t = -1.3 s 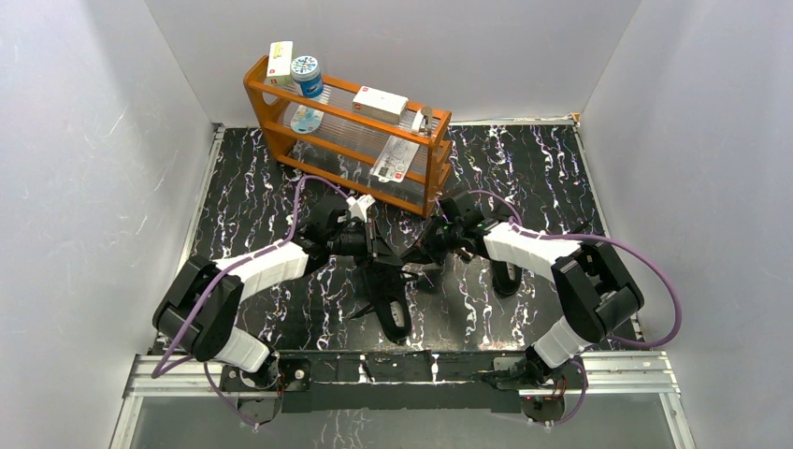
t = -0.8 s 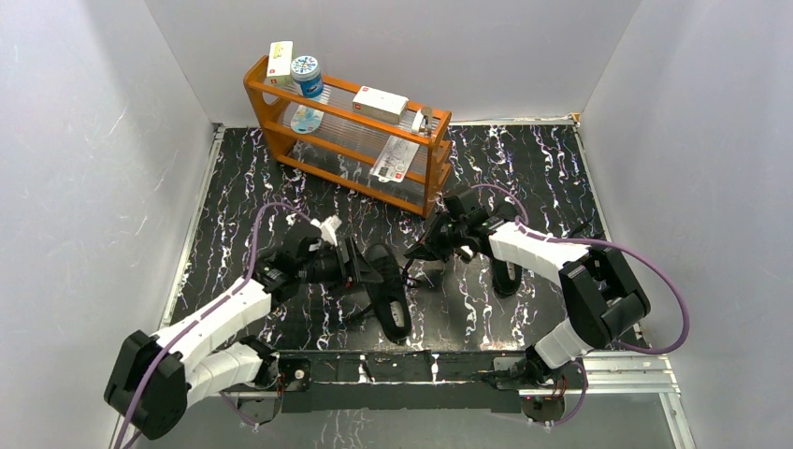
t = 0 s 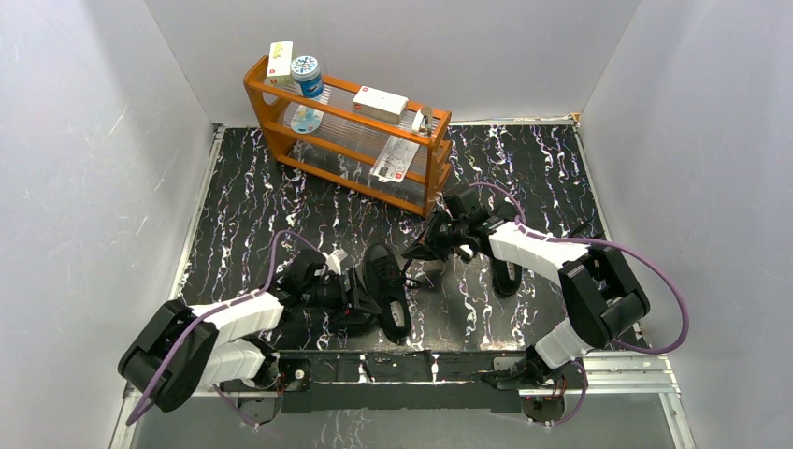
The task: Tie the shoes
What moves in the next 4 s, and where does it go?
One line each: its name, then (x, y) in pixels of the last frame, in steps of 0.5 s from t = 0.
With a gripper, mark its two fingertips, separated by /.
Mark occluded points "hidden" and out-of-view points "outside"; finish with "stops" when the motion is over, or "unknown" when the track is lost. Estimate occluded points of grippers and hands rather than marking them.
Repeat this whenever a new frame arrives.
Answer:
robot's left gripper: (369, 320)/(380, 313) (377, 322)/(379, 321) (348, 298)/(348, 298) (315, 325)/(315, 325) (303, 328)/(303, 328) (286, 318)/(286, 318) (274, 316)/(295, 298) (301, 279)/(323, 266) (352, 269)/(371, 276)
robot's right gripper: (405, 253)/(405, 253) (407, 252)/(407, 252) (428, 248)/(428, 248) (472, 248)/(472, 248) (506, 241)/(506, 241) (508, 246)/(508, 246) (492, 240)/(492, 240) (482, 231)/(482, 231) (480, 235)/(480, 235)

